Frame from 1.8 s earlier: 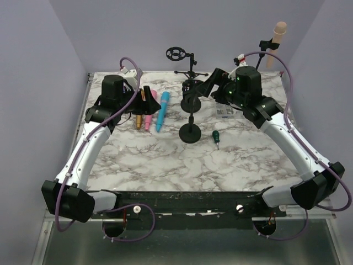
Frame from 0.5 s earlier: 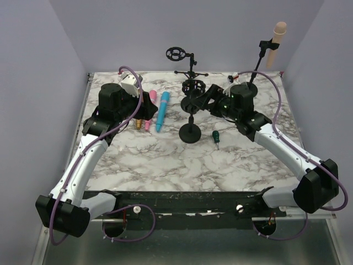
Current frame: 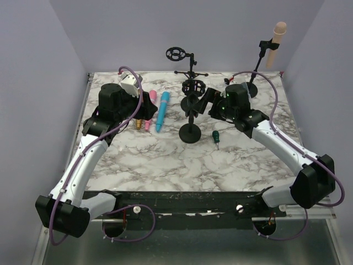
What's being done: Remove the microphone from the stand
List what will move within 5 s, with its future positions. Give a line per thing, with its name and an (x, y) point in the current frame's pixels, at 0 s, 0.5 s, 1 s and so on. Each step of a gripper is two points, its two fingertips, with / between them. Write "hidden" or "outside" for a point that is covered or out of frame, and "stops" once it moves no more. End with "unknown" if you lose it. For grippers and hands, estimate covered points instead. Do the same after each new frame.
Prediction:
peach microphone: (275, 45) (275, 45) hidden hidden hidden hidden hidden (294, 63) (252, 96) (220, 112) (203, 110)
black round-base stand with clamp: (258, 69) (258, 69) (258, 69) (258, 69) (258, 69) (258, 69) (266, 78) (268, 92) (234, 130) (210, 149) (196, 147)
robot's left gripper: (145, 104)/(157, 108) (144, 103)/(156, 107) (146, 104)/(158, 108) (146, 104)/(158, 108) (147, 105)/(159, 109) (147, 105)/(159, 109) (148, 105)/(160, 109) (149, 106)/(161, 109) (151, 106)/(162, 110) (153, 123)/(163, 126) (163, 144)/(171, 148)
robot's right gripper: (193, 107)/(209, 112) (213, 71)/(234, 75) (260, 36)/(281, 46) (264, 35)/(284, 42) (264, 34)/(282, 40) (272, 36)/(281, 39) (300, 38)/(310, 42) (301, 50)/(312, 55) (240, 93)/(250, 94) (215, 105)/(224, 103) (191, 107)/(200, 103)

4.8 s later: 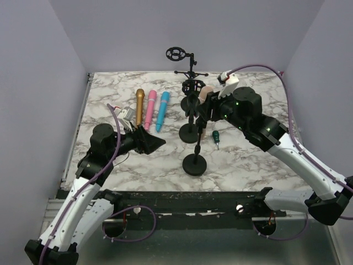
peach microphone: (204, 110) (202, 109) (199, 108) (198, 107) (198, 107) (202, 93) (230, 76) (251, 85) (247, 91) (244, 95) (239, 100)
black round-base stand with clamp: (197, 148) (196, 145) (194, 142) (194, 140) (194, 140) (194, 140) (194, 140) (194, 140) (194, 140) (194, 140) (194, 144)
robot's left gripper: (157, 138)/(165, 140) (170, 149)/(178, 153) (180, 129)/(199, 137) (186, 120)/(201, 125) (196, 121)/(198, 122) (192, 124)/(196, 126) (193, 125)/(200, 128) (186, 127)/(205, 135) (182, 122)/(194, 121) (194, 122)/(199, 121) (193, 134)/(196, 133)
robot's right gripper: (197, 106)/(206, 103) (191, 105)/(199, 100) (190, 105)/(199, 101) (190, 104)/(199, 101) (190, 104)/(199, 101) (195, 89)/(204, 87) (226, 67)/(237, 66) (246, 77)/(258, 76) (239, 85)/(251, 84) (241, 86)/(252, 85) (233, 92)/(244, 91)

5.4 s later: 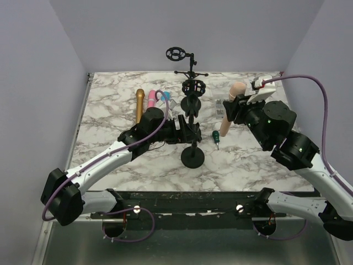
peach microphone: (231, 108) (208, 130) (194, 139) (181, 137) (152, 129) (126, 118) (126, 114) (127, 111) stops
robot's left gripper: (186, 138)/(198, 137) (178, 127)/(190, 135) (189, 141)/(195, 146) (182, 139)/(186, 141) (142, 124)/(147, 125) (125, 117)/(131, 116) (127, 110)/(132, 110) (128, 112)/(132, 111) (123, 113)/(130, 111) (121, 113)/(131, 112) (119, 109)/(130, 106)
robot's right gripper: (226, 101)/(236, 99) (204, 124)/(211, 121) (184, 130)/(188, 128) (182, 130)/(192, 125) (207, 116)/(222, 110) (218, 118)/(235, 112) (225, 118)/(243, 113) stops

